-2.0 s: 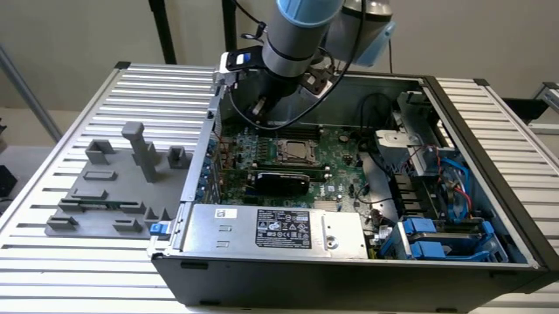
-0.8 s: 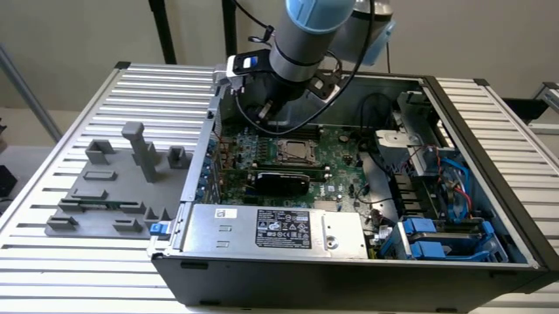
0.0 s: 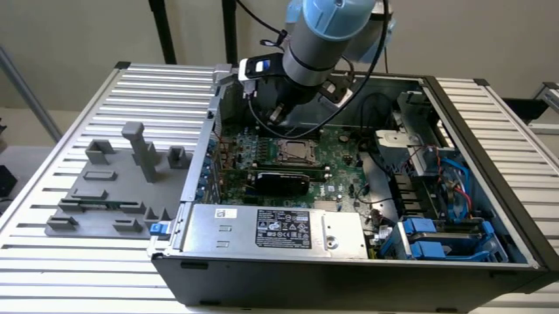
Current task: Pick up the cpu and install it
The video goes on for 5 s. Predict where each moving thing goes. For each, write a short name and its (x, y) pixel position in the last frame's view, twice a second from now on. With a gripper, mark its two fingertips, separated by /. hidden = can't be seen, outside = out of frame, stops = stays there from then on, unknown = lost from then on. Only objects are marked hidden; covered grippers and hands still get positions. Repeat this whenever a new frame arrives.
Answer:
gripper: (279, 119)/(279, 119) (282, 120)/(282, 119) (282, 121)/(282, 121) (283, 124)/(283, 123) (284, 126)/(284, 125) (284, 127)/(284, 126) (284, 127)/(284, 126) (283, 127)/(284, 127) (283, 129)/(283, 129) stops

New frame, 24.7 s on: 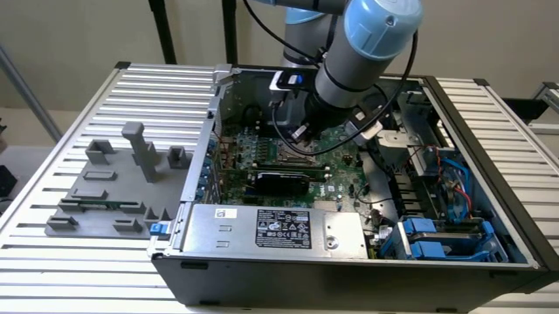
gripper: (304, 143)/(304, 143) (304, 146)/(304, 146) (299, 148)/(299, 148) (292, 149)/(292, 149) (288, 150)/(288, 150) (284, 150)/(284, 150) (282, 152)/(282, 152) (281, 153)/(281, 153) (279, 155)/(279, 154) stops

